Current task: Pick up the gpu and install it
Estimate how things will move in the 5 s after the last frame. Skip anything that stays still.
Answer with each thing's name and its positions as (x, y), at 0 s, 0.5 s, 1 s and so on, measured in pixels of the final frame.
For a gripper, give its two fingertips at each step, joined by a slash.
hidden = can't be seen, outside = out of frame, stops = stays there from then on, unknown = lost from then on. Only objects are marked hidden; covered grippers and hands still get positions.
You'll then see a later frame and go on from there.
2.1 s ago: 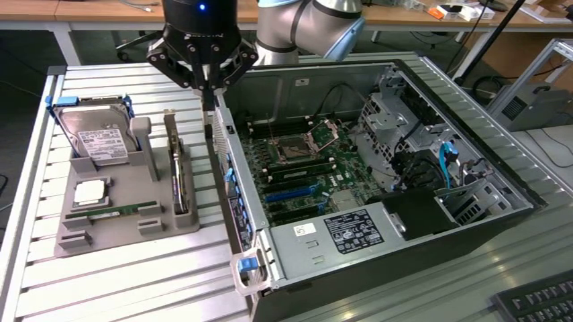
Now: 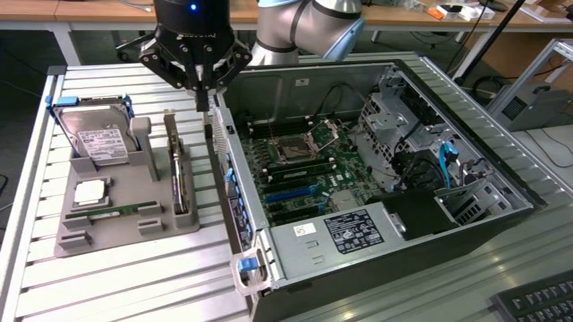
gripper: (203, 105)/(202, 105) (200, 105)/(200, 105) (198, 105)/(198, 105) (196, 106)/(196, 106) (195, 106)/(194, 106) (193, 106)/(193, 106) (191, 106)/(191, 106) (190, 106)/(190, 106) stops

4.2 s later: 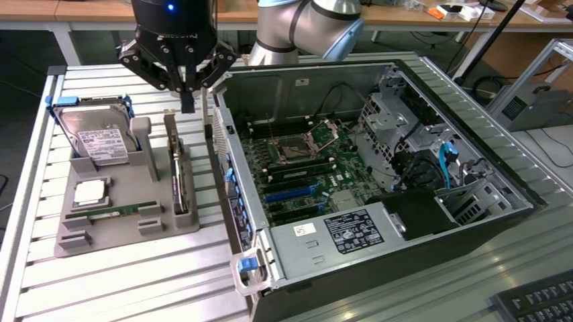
gripper: (188, 107)/(188, 107) (186, 107)/(186, 107) (185, 107)/(185, 107) (184, 107)/(183, 107) (182, 107)/(182, 107) (180, 107)/(180, 107) (178, 108)/(177, 108) (174, 108)/(174, 108) (171, 108)/(171, 108) (167, 109)/(167, 109) (166, 109)/(166, 109)

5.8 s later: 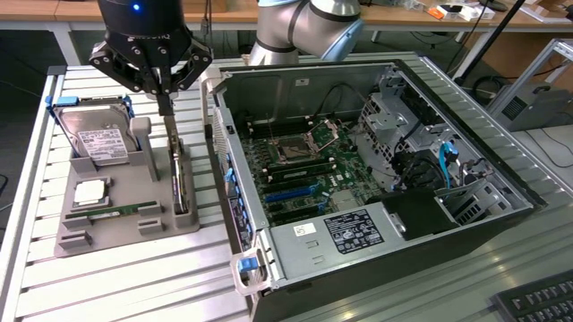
gripper: (166, 109)/(166, 109) (171, 109)/(161, 109) (179, 108)/(153, 109) (181, 107)/(151, 109) (181, 108)/(150, 110) (180, 109)/(150, 110) (179, 110)/(148, 112) (179, 110)/(148, 112) (178, 111)/(148, 113) (177, 116)/(147, 118) (177, 117)/(146, 119)

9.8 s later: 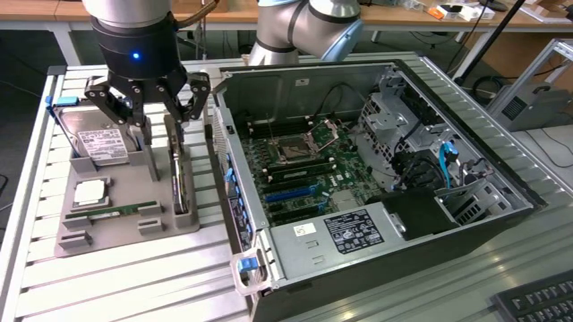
gripper: (179, 136)/(150, 139) (180, 139)/(151, 141) (180, 139)/(152, 142) (180, 140)/(152, 143) (180, 140)/(152, 143) (180, 142)/(153, 144) (181, 143)/(153, 146) stops

